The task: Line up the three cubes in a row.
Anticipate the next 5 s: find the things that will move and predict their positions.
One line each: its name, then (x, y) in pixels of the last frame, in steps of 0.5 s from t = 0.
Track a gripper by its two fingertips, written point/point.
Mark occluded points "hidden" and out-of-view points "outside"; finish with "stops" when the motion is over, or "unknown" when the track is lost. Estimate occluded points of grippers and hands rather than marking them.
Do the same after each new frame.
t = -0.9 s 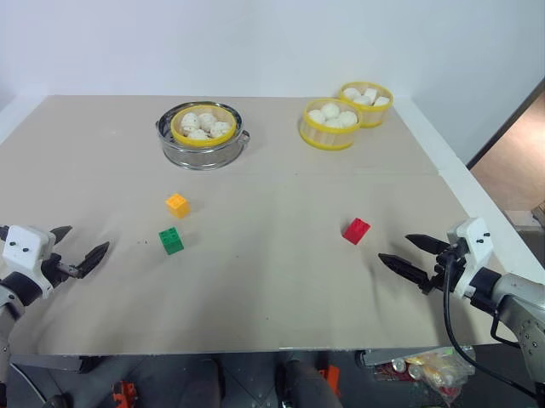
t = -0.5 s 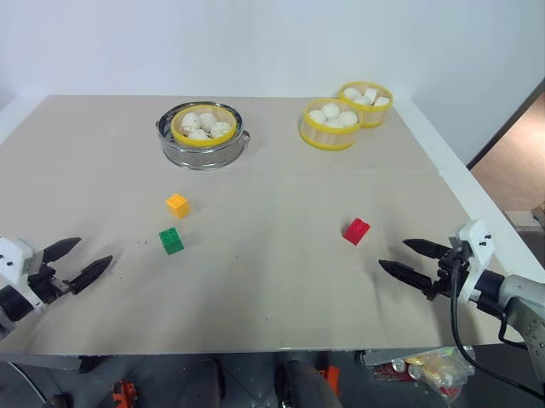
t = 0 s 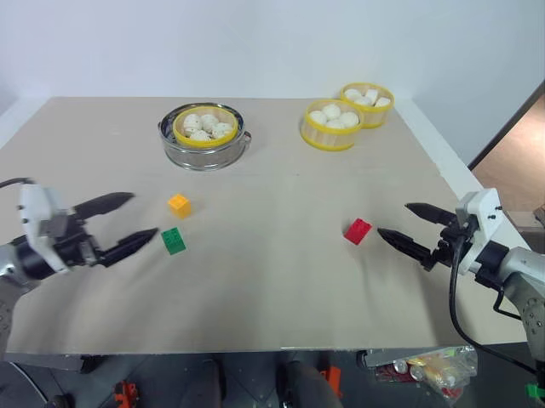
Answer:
red cube: (356, 230) (356, 230) (356, 230) (325, 220) (300, 233) (296, 238) stops
green cube: (171, 241) hidden (171, 241) (171, 241) hidden hidden (171, 241) (171, 241) (171, 242) (171, 243) (235, 243)
left gripper: (135, 195)/(158, 229) (239, 234)/(245, 273) (253, 237)/(259, 279) (250, 233)/(261, 273) (230, 233)/(248, 268) (189, 220)/(213, 252) (143, 205)/(174, 232) (149, 211)/(172, 234) (162, 225)/(179, 243) (175, 239)/(186, 252) (237, 237)/(244, 255)
right gripper: (404, 205)/(377, 229) (364, 205)/(341, 229) (355, 219)/(342, 235) (320, 214)/(312, 229) (297, 225)/(291, 244) (291, 217)/(287, 244) (288, 203)/(285, 240) (285, 205)/(284, 241) (283, 204)/(283, 242) (281, 203)/(281, 243) (284, 199)/(282, 239)

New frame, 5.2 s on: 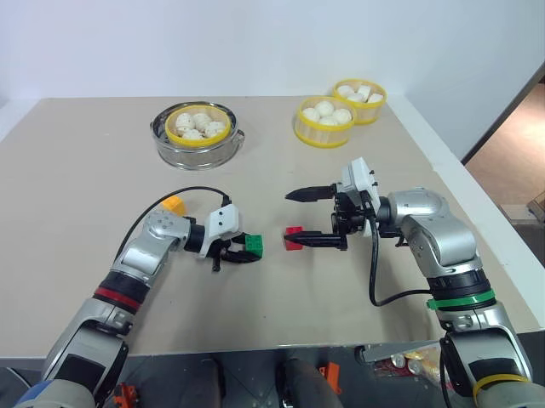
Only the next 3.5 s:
yellow cube: (173, 206) (173, 206) hidden hidden hidden (174, 206) (178, 209) (190, 246)
left gripper: (255, 239)/(261, 258) (255, 235)/(262, 253) (248, 212)/(253, 245) (222, 196)/(231, 229) (187, 191)/(204, 217) (172, 194)/(192, 211) (192, 204)/(201, 212) (211, 242)/(214, 258)

